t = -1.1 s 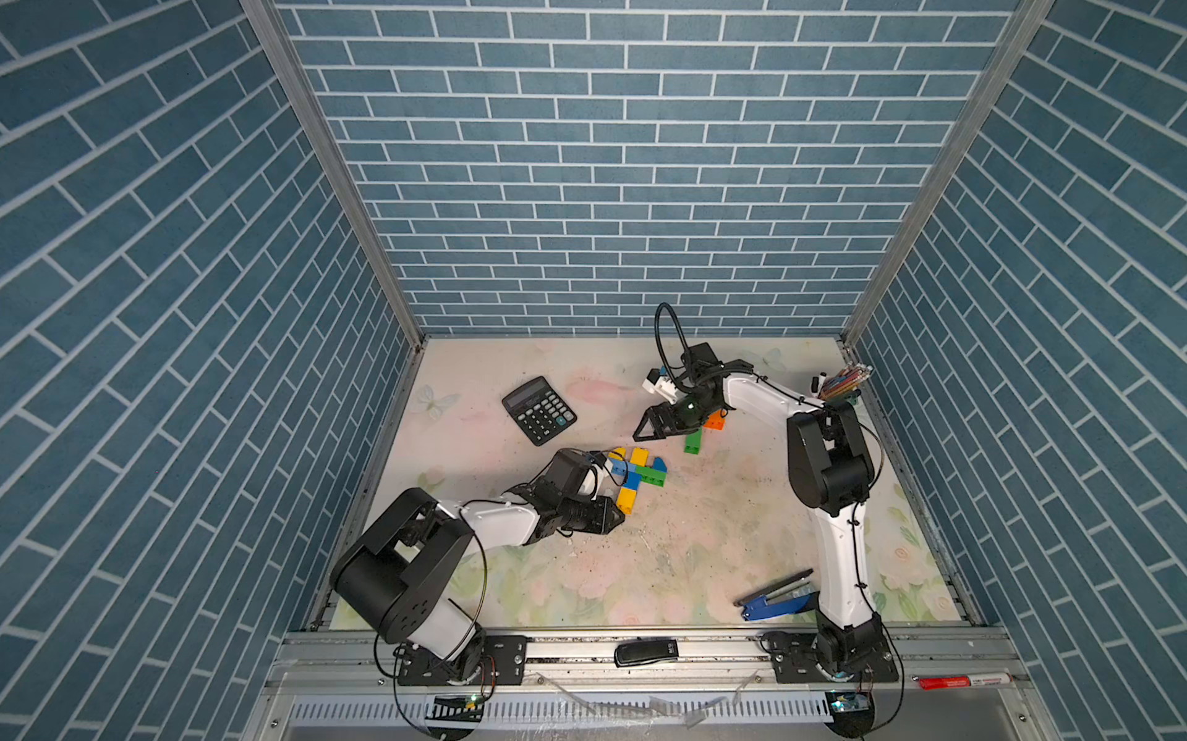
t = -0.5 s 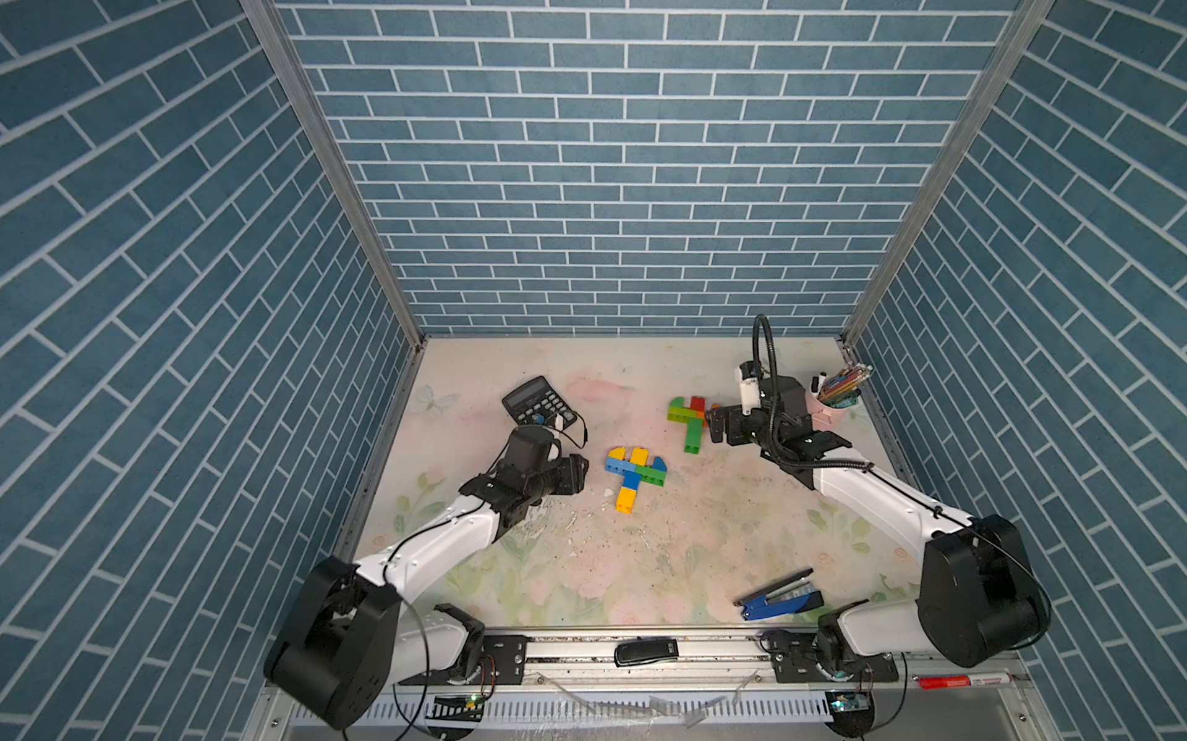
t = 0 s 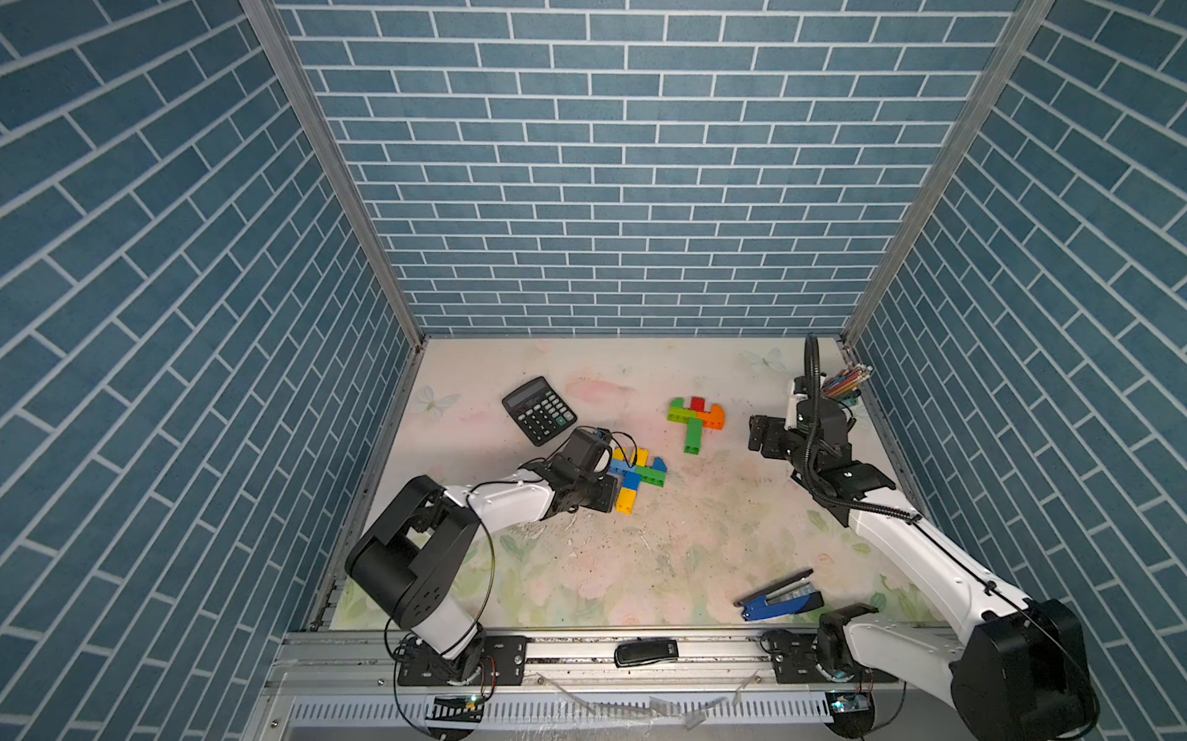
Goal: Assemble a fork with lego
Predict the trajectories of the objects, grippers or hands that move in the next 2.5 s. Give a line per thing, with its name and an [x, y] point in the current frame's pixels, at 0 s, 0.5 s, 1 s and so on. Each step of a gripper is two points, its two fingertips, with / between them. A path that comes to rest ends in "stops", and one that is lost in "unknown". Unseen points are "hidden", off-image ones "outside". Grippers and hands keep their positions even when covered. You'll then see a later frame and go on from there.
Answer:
robot's left gripper: [607, 490]/[616, 493] [582, 474]/[606, 478] [473, 426]/[520, 423] [479, 429]/[524, 434] [457, 447]/[502, 446] unknown
robot's right gripper: [752, 419]/[795, 424] [779, 439]/[825, 450] [788, 445]/[833, 450] [797, 439]/[842, 447] [797, 438]/[842, 446] unknown

